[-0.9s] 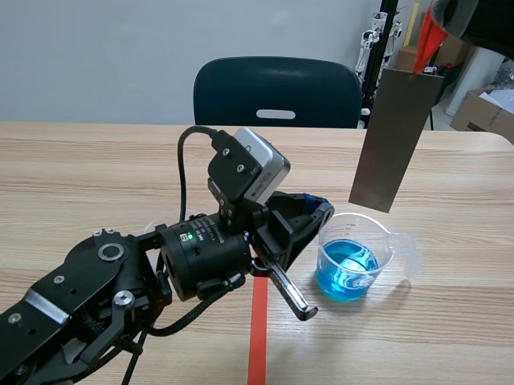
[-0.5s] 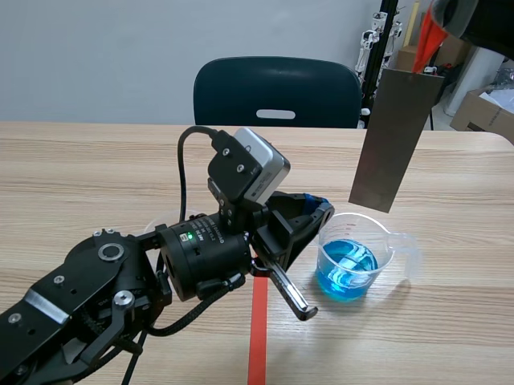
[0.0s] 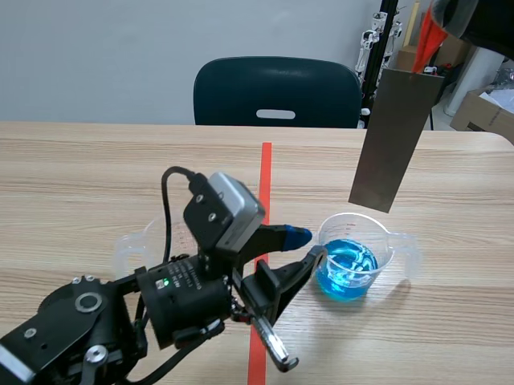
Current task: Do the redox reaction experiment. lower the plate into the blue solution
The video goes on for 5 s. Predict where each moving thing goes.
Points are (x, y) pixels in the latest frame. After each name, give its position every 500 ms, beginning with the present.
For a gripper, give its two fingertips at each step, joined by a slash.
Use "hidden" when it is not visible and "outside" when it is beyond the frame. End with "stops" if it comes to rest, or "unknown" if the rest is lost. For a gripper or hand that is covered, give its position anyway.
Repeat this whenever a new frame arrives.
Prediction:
gray metal plate with red tab: (393, 136) (391, 152) (380, 168) (370, 188) (363, 210) (363, 223) (358, 230) (353, 234) stops
robot's left gripper: (314, 247)/(323, 257) (257, 281)/(275, 310) (192, 272)/(223, 334) (150, 299)/(184, 383) (74, 297)/outside (61, 314)/outside (61, 315)/outside (60, 312)/outside (39, 277)/outside (35, 270)/(65, 383) (42, 280)/outside
robot's right gripper: outside (433, 23)/(434, 22) (414, 55)/(414, 54) (399, 89)/(400, 88) (393, 115)/(394, 113) (387, 144)/(388, 143) (378, 159)/(379, 158) (369, 168)/(370, 167) stops

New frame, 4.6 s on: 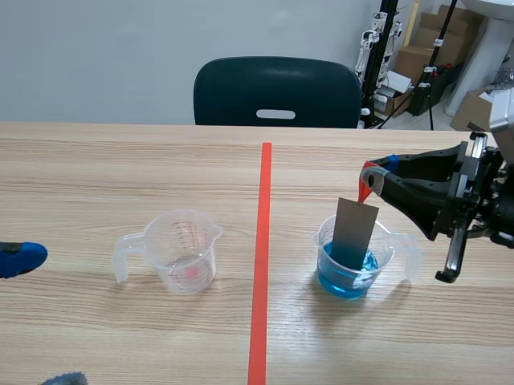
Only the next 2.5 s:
robot's left gripper: (36, 271)/outside (42, 280)/outside stops

